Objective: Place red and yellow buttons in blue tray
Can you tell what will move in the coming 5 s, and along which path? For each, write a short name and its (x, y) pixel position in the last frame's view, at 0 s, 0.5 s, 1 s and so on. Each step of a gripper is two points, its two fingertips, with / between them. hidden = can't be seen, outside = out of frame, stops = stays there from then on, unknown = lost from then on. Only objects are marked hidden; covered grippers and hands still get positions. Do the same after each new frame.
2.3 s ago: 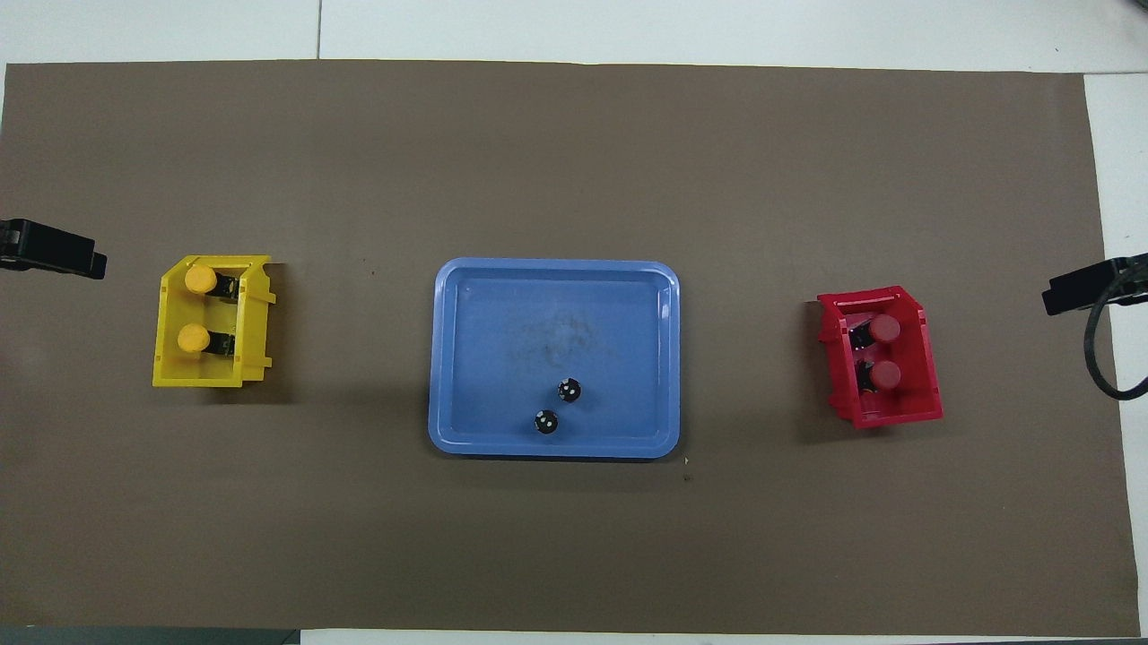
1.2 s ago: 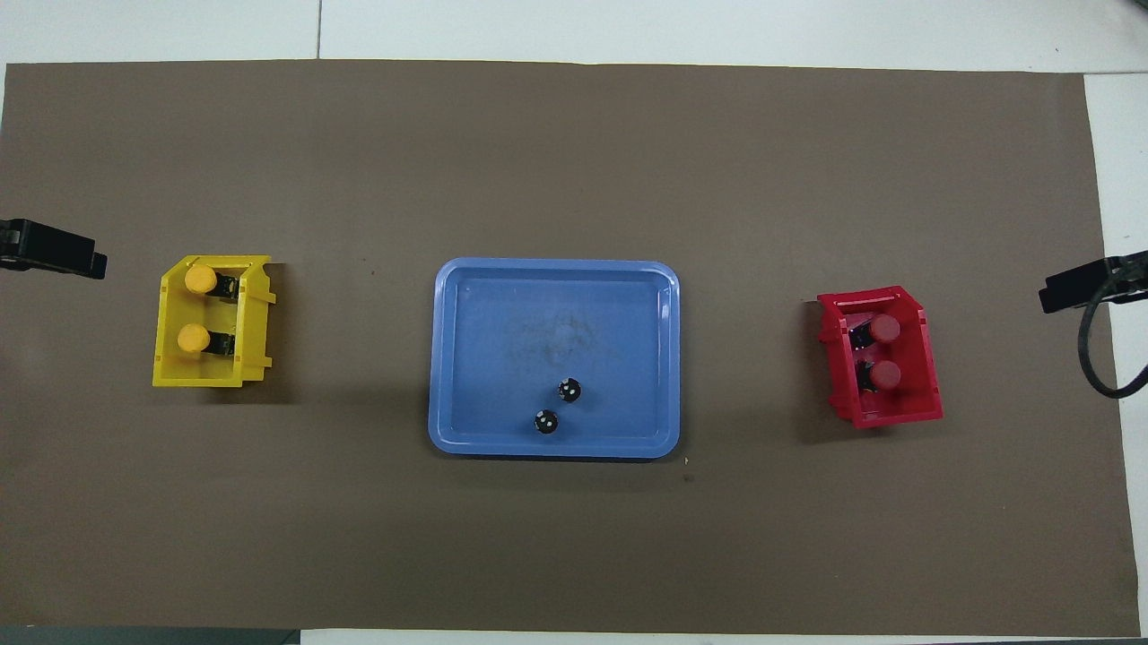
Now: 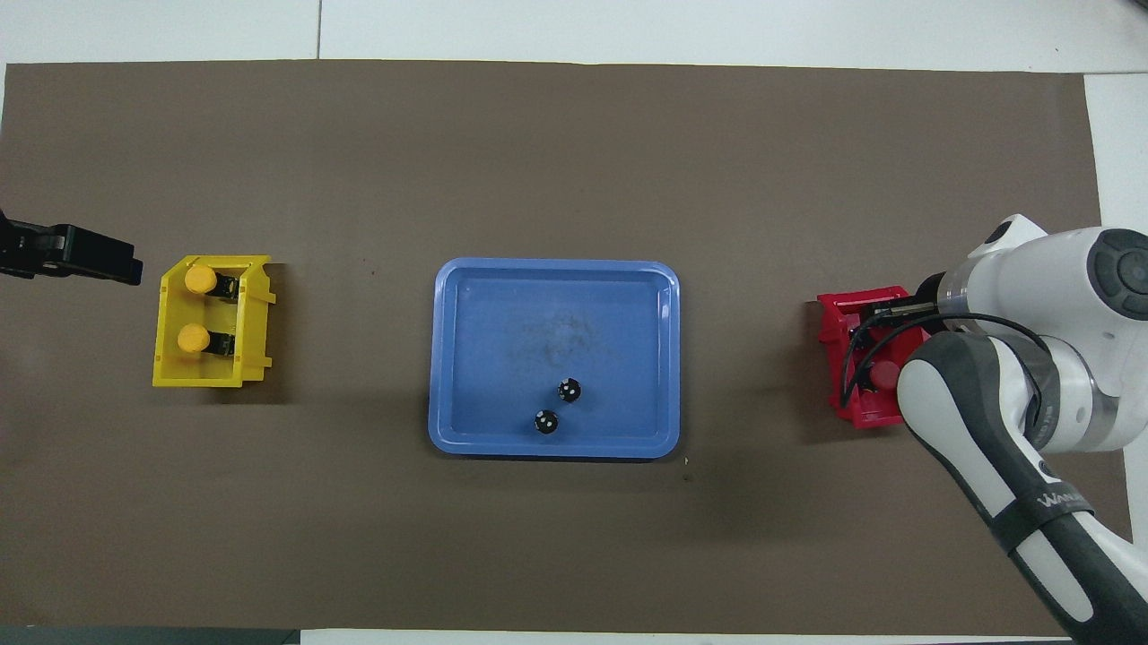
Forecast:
red button: (875, 331) (875, 331) (881, 327) (863, 276) hidden hidden hidden hidden (572, 330) stops
yellow button: (210, 283) (210, 283) (210, 283) (210, 283) (210, 283) (210, 283) (210, 283) (210, 283) (240, 273) (316, 256) (496, 315)
robot's left gripper: (127, 270)/(27, 265) (128, 273)/(28, 269) (130, 282)/(31, 278) (131, 282)/(32, 278) (140, 283)/(43, 279) (161, 258)/(81, 259) (193, 248)/(140, 250) (218, 275)/(169, 277) (199, 267)/(169, 269) (328, 239)/(293, 245) (500, 302)/(470, 308)
robot's right gripper: (911, 312)/(868, 317) (904, 323)/(865, 327) (904, 320)/(875, 323) (891, 259)/(856, 262) (636, 293)/(603, 289) (603, 315)/(573, 312) (594, 330)/(566, 328) (637, 300)/(588, 296) (861, 300)/(801, 305) (944, 353)/(891, 362) (928, 354)/(882, 362)

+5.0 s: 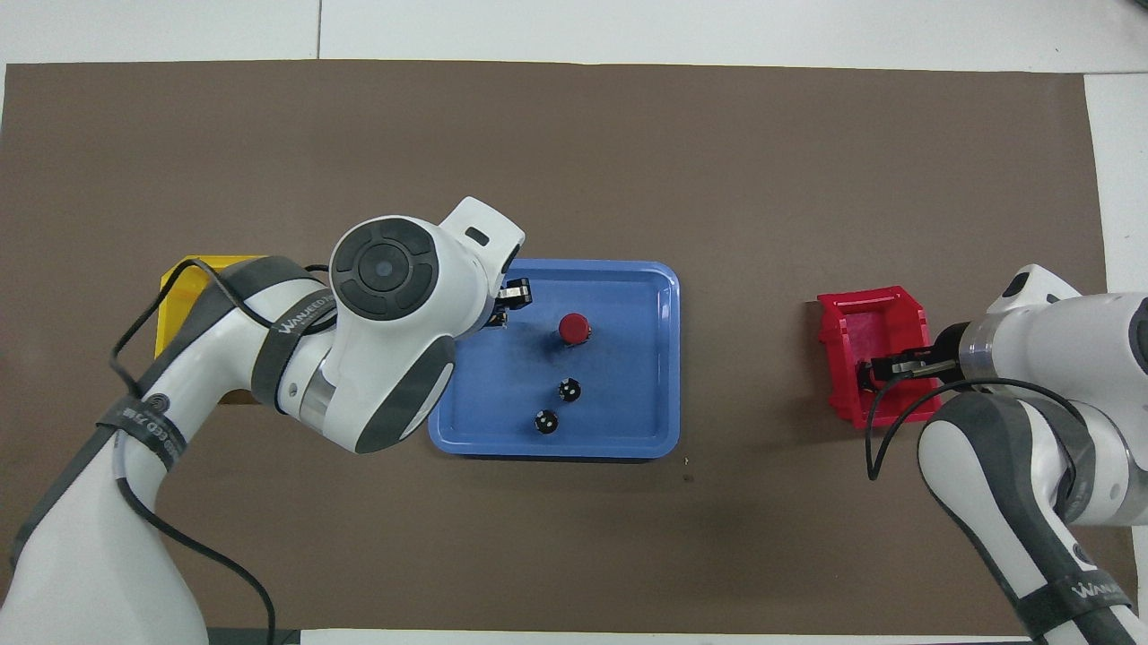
red button: (879, 374) (879, 374) (879, 374) (880, 370) (798, 328) (681, 312) (642, 327) stops
yellow button: (493, 314) (513, 328) stops
yellow button: hidden (204, 340) (204, 340) (204, 340) (204, 340) (204, 340) (204, 340) (204, 340) (203, 333) (336, 315) (451, 313)
robot's left gripper: (494, 300)/(464, 306) (520, 315)/(492, 321) (478, 299)/(406, 316) (268, 265)/(190, 269) (199, 295)/(140, 297) (202, 320)/(147, 321) (212, 328)/(158, 328) (218, 334)/(170, 334) (205, 312)/(172, 313) (413, 291)/(381, 296) (460, 299)/(431, 303)
robot's right gripper: (926, 355)/(881, 363) (915, 355)/(872, 363) (907, 365)/(867, 372) (900, 364)/(872, 370) (865, 304)/(831, 308) (678, 312)/(647, 310) (670, 322)/(641, 321) (666, 328)/(629, 327) (781, 283)/(703, 277) (994, 282)/(894, 281) outside/(1041, 300)

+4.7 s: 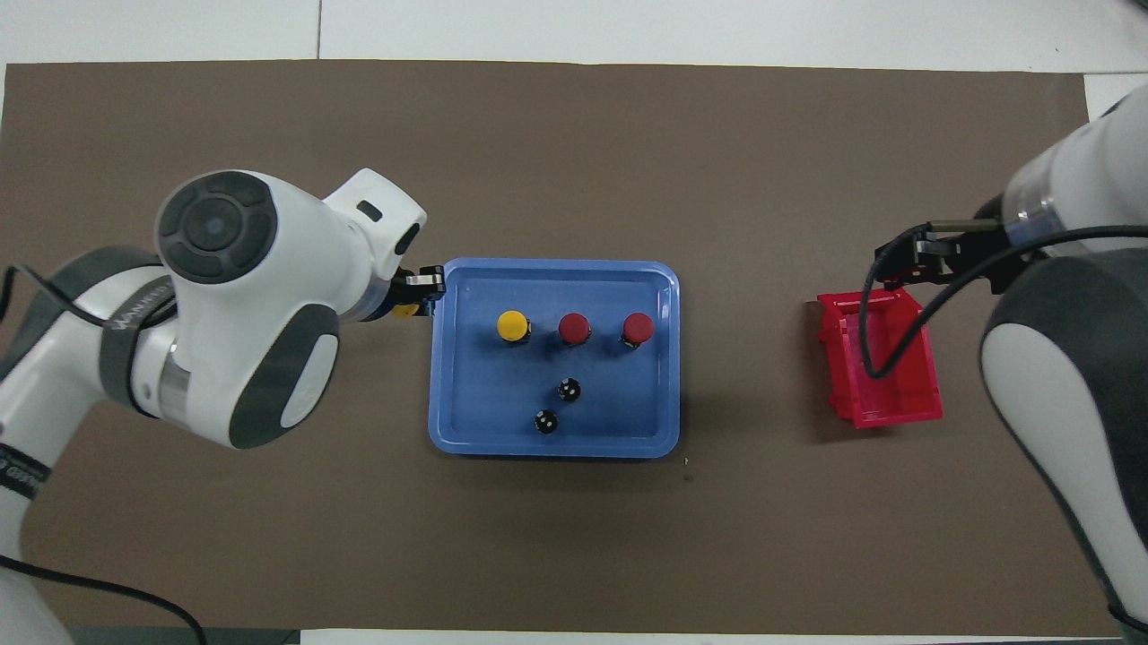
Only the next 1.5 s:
yellow button: (411, 306) (455, 317) stops
robot's left gripper: (458, 298)/(428, 301) (460, 308)/(432, 312) (470, 306)/(421, 314) (382, 262)/(302, 269)
robot's right gripper: (1091, 297)/(984, 301) outside/(1056, 299) outside/(1048, 298) (1146, 296)/(1043, 298)

